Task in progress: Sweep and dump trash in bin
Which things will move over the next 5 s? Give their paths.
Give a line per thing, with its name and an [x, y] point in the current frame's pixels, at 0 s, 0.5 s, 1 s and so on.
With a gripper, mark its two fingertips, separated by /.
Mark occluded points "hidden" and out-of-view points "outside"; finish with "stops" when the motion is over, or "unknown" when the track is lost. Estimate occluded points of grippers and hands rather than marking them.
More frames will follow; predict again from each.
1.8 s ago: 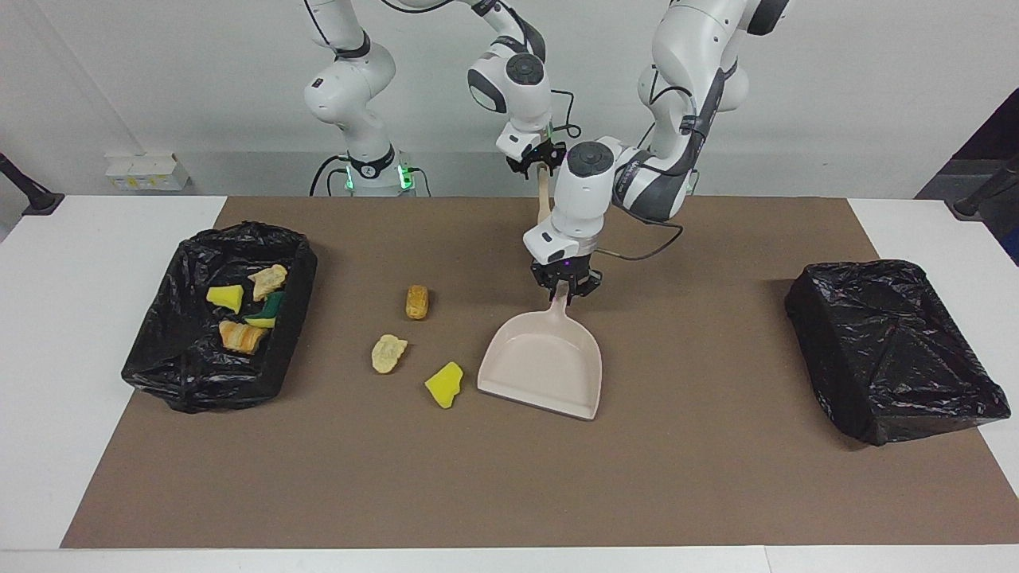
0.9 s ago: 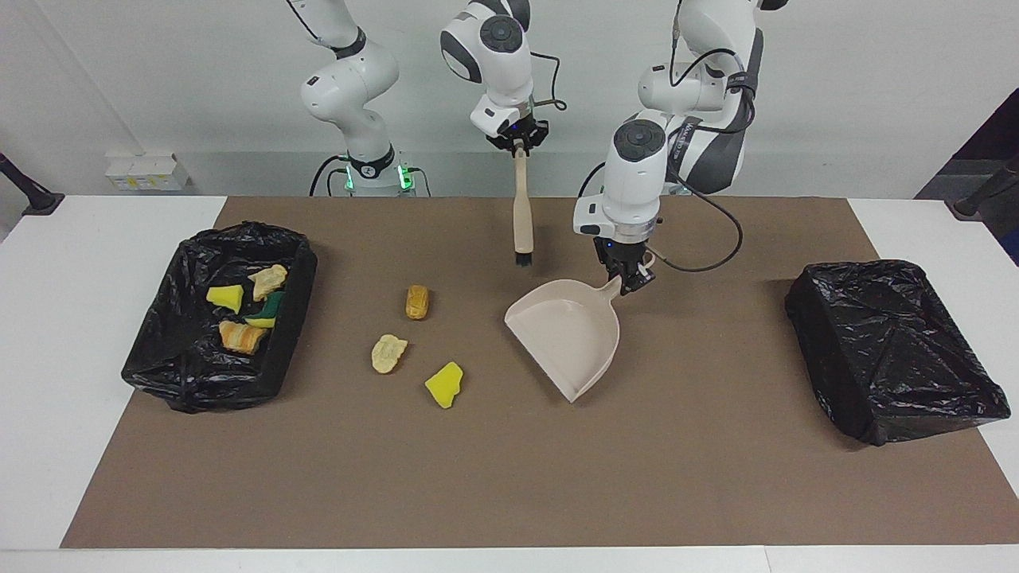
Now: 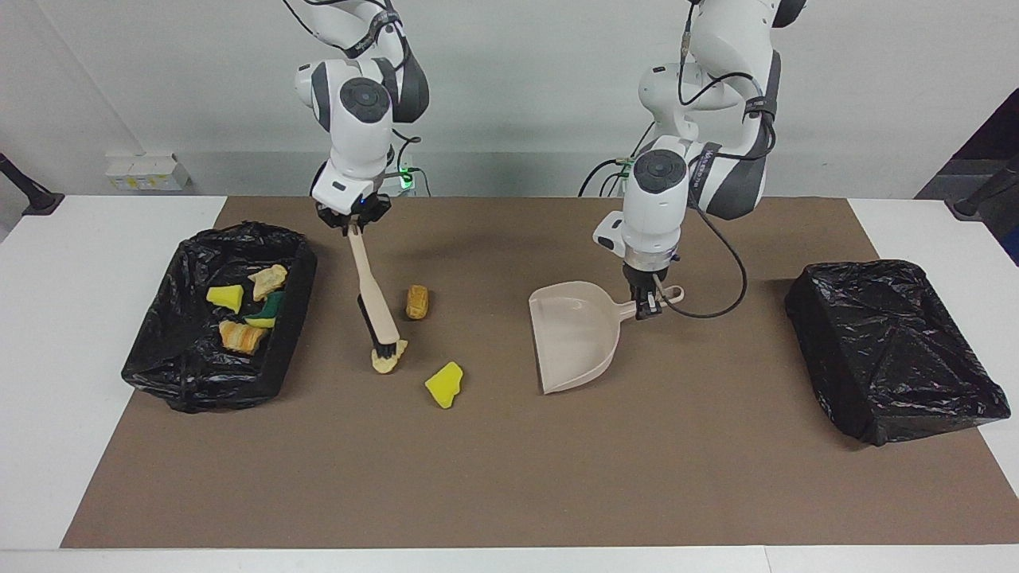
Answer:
beige dustpan: [583, 333] [581, 334] [581, 334] [580, 333] [576, 332] [575, 331] [573, 323] [548, 304] [539, 299] stops
beige hand brush with black bristles: [373, 293] [365, 341] [374, 344] [430, 339] [533, 309] [564, 296] [419, 287] [383, 272] [379, 269] [423, 270] [479, 266]
yellow sponge piece: [444, 384] [444, 384] [444, 384] [468, 381] [563, 354] [596, 342] [588, 339] [560, 320] [550, 315] stops
pale pastry piece: [388, 353] [375, 350] [383, 349] [441, 344] [551, 321] [586, 314] [583, 309] [556, 291] [547, 286] stops
golden brown nugget: [417, 301] [417, 301] [417, 301] [417, 301] [417, 301] [417, 301] [417, 301] [408, 292] [411, 287] [443, 289] [504, 287]
robot's left gripper: [636, 304]/[640, 317] [634, 309]/[638, 321] [634, 308]/[638, 321] [632, 306]/[637, 319] [630, 304]/[634, 317] [630, 303]/[635, 315] [627, 296]/[631, 309] [602, 281]/[605, 292] [589, 277]/[593, 288] stops
robot's right gripper: [348, 228]/[361, 226] [332, 281]/[345, 278] [378, 278]/[391, 277] [463, 277]/[475, 275] [535, 246]/[546, 242] [490, 231]/[502, 228] [390, 224]/[402, 222] [366, 210]/[378, 209] [367, 208]/[379, 207] [424, 215]/[435, 214] [483, 208]/[494, 206]

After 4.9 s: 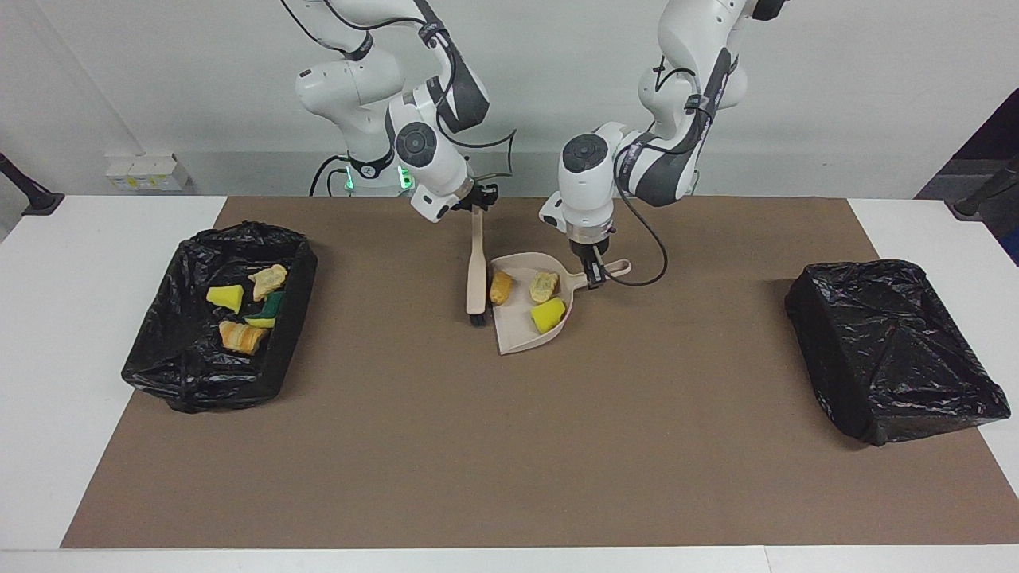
beige dustpan: [535, 299] [535, 299] [554, 299] [610, 300] [674, 301] [799, 298] [919, 305] [955, 314] [963, 321] [969, 317] [978, 315]
beige hand brush with black bristles: [476, 266] [503, 263] [472, 251] [473, 244] [503, 247] [531, 245] [543, 244] stops
yellow sponge piece: [548, 315] [549, 315] [567, 317] [627, 320] [695, 322] [826, 320] [951, 327] [986, 335] [989, 343] [989, 341] [963, 348]
pale pastry piece: [543, 286] [545, 288] [564, 289] [621, 289] [684, 289] [809, 286] [929, 292] [966, 300] [968, 307] [970, 304] [949, 309]
golden brown nugget: [502, 286] [522, 289] [534, 288] [585, 286] [649, 286] [772, 281] [888, 287] [921, 295] [920, 300] [925, 298] [895, 308]
robot's left gripper: [587, 276]/[591, 287] [589, 277]/[592, 288] [607, 282]/[611, 293] [663, 279]/[668, 291] [769, 276]/[779, 289] [898, 266]/[911, 278] [995, 278]/[1009, 291] outside outside outside outside
robot's right gripper: [476, 209]/[486, 208] [501, 209]/[513, 206] [446, 201]/[459, 199] [443, 188]/[455, 186] [509, 199]/[520, 199] [531, 195]/[541, 194] [530, 195]/[541, 194] [527, 198]/[552, 195] [494, 244]/[535, 242] [413, 284]/[460, 283] [329, 258]/[382, 261]

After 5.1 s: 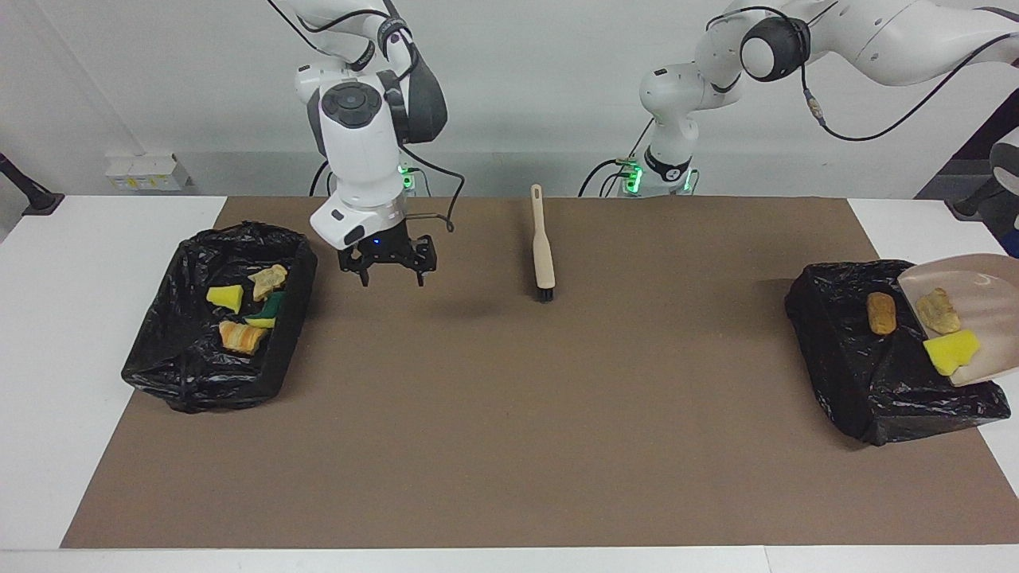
beige dustpan: [981, 315] [947, 307] [834, 336] [790, 342] [571, 361] [540, 364] [529, 363] stops
yellow sponge piece: [952, 352] [929, 369] stops
pale pastry piece: [939, 312] [876, 343] hidden [874, 344] stops
golden brown nugget: [881, 314] [853, 306] hidden [852, 306] stops
robot's left gripper: outside outside [876, 295]/[889, 310] [703, 305]/[717, 316] [581, 296]/[596, 300] [544, 303]/[559, 306] [528, 301]/[556, 306] [578, 297]/[625, 304] [695, 271]/[750, 281] [719, 249]/[777, 260] [736, 206]/[795, 215]
robot's right gripper: [308, 244]/[362, 247] [218, 172]/[276, 179] [223, 181]/[280, 186] [237, 175]/[292, 178] stops

